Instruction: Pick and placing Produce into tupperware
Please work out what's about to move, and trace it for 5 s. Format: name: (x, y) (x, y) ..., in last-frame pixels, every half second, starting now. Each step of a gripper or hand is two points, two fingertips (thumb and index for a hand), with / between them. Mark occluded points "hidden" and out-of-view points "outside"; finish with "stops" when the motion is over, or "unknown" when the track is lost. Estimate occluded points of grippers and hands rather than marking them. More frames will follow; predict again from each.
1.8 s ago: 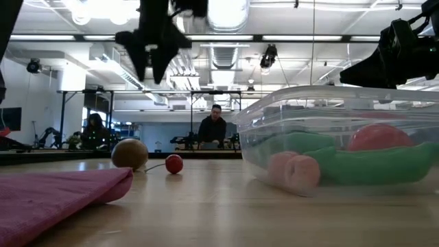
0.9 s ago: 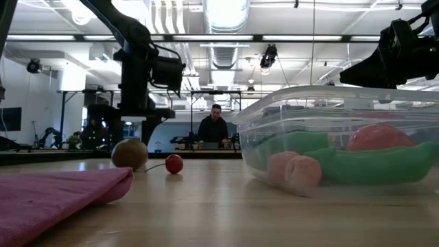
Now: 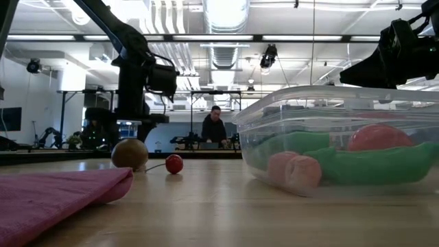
robot's left gripper: (121, 144)/(140, 145) (111, 152)/(130, 153) (122, 152)/(141, 152) (121, 152)/(139, 152) (124, 152)/(135, 152) (129, 151)/(138, 150) (215, 55)/(220, 45) (284, 38)/(292, 19) (296, 75)/(317, 45) (166, 81)/(182, 78) (143, 117)/(133, 121)

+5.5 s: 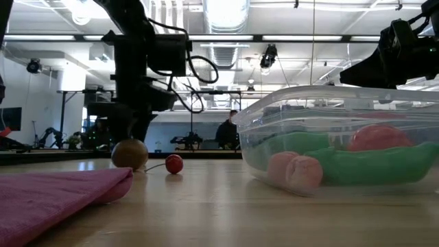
dark red cherry: hidden hidden hidden hidden hidden hidden (167, 131) (215, 49) (292, 46) (328, 125) (338, 162)
robot's left gripper: (143, 138)/(133, 143) (153, 141)/(144, 145) (151, 143)/(143, 146) (150, 148)/(144, 151) (149, 150)/(144, 152) (148, 150)/(146, 152) (162, 138)/(161, 138) (208, 51)/(207, 45) (289, 31)/(292, 19) (302, 64)/(318, 30) (194, 79)/(190, 75)

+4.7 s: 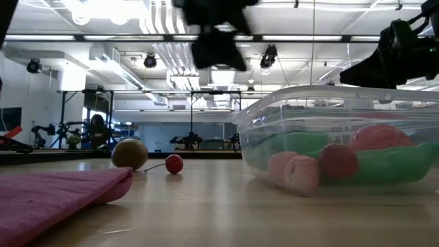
red cherry with stem: (174, 164) (174, 164) (174, 164) (174, 164) (174, 164) (175, 164) (190, 141) (228, 84) (267, 51) hidden hidden
robot's left gripper: (251, 52)/(256, 21) (189, 99)/(181, 100) (185, 134)/(178, 136) (188, 141)/(182, 144) (184, 149)/(179, 152) (185, 150)/(180, 153) (185, 150)/(182, 152) (218, 95)/(217, 92) (297, 23)/(300, 8) (306, 68)/(320, 39) (177, 85)/(188, 78)

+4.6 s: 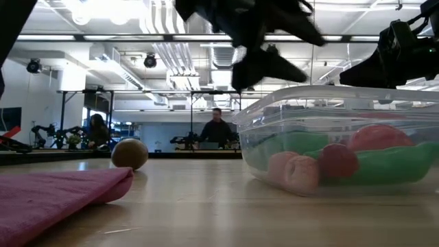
brown kiwi: (130, 154) (130, 154) (130, 154) (130, 154) (130, 154) (130, 154) (130, 154) (126, 154) (122, 154) (128, 150) (189, 114)
robot's left gripper: (301, 59)/(314, 29) (161, 91)/(176, 87) (147, 100)/(164, 97) (139, 106)/(159, 104) (128, 104)/(164, 101) (123, 105)/(160, 103) (119, 134)/(156, 131) (116, 142)/(153, 140) (113, 149)/(150, 148) (115, 152)/(144, 151) (186, 114)/(210, 103)

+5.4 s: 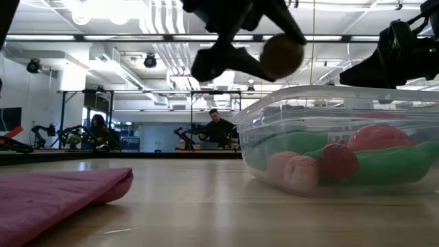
dark red cherry: (338, 162) (338, 162) (340, 169) stops
brown kiwi: (282, 56) (318, 68) (354, 107) (361, 121) (359, 121) (357, 122) (352, 123) stops
robot's left gripper: (269, 55)/(290, 23) (307, 67)/(334, 25) (315, 62)/outside outside outside outside outside outside (101, 13)/outside (107, 45)/(75, 14) (108, 49)/(77, 19)

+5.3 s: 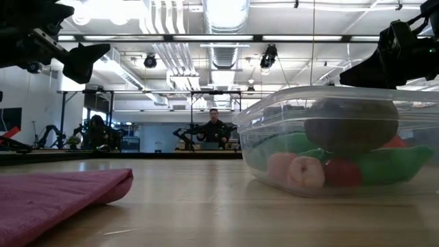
dark red cherry: (342, 172) (342, 172) (342, 172) (342, 172) (342, 172) (342, 172) (342, 172) (341, 173) (336, 153) (294, 89) (228, 4)
brown kiwi: (351, 123) (351, 123) (351, 123) (351, 123) (351, 123) (351, 123) (351, 123) (351, 124) (348, 108) hidden hidden
clear plastic container: (343, 141) (343, 141) (343, 141) (343, 141) (343, 141) (343, 141) (343, 141) (343, 141) (342, 122) (310, 76) (257, 21)
pink cloth: (48, 200) (48, 200) (48, 200) (48, 200) (48, 200) (48, 200) (48, 200) (48, 200) (93, 206) (188, 211) (295, 213)
hand on the right: outside outside outside outside outside outside outside (424, 92)/(432, 158) (424, 84)/(417, 152) outside outside

